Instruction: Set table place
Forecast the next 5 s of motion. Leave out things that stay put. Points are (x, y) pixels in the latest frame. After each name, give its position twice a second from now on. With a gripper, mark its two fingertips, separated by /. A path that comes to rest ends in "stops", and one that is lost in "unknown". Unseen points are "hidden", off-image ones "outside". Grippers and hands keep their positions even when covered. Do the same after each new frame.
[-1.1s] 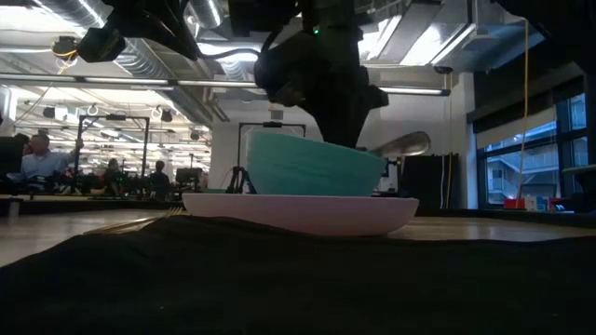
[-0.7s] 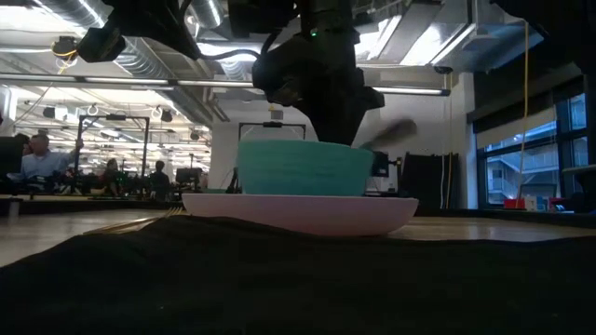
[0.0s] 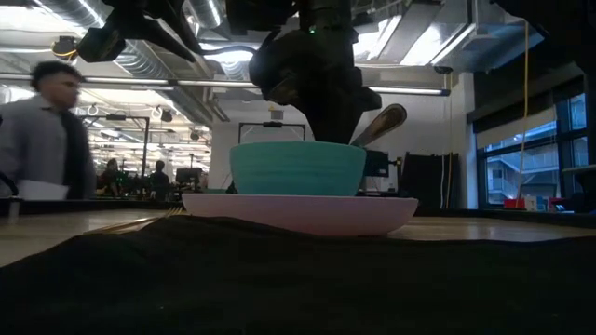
robot's left gripper: (197, 61)/(201, 56) (195, 63)/(203, 54) (194, 64)/(204, 53) (195, 63)/(203, 54) (196, 61)/(201, 56) (178, 30)/(179, 26) outside outside outside outside outside
robot's right gripper: (330, 158)/(333, 158) (300, 133)/(306, 136) (284, 127)/(300, 136) (339, 133)/(353, 135) outside/(351, 18) outside outside outside outside outside outside/(492, 5)

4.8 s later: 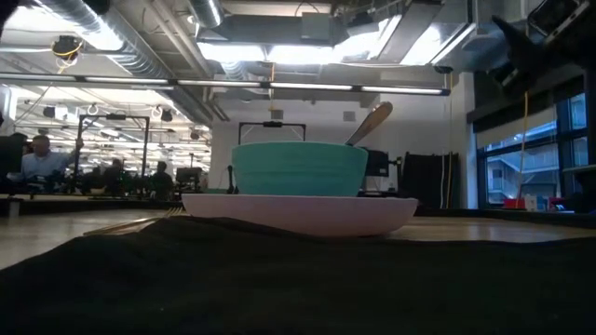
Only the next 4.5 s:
robot's left gripper: outside outside outside outside (22, 15)/(22, 15) (140, 76)/(137, 74) stops
robot's right gripper: outside/(494, 1) outside/(489, 28) (519, 49)/(492, 86) (518, 52)/(495, 91) (518, 52)/(495, 92) (518, 51)/(495, 92) (518, 51)/(495, 91) (526, 15)/(498, 57) stops

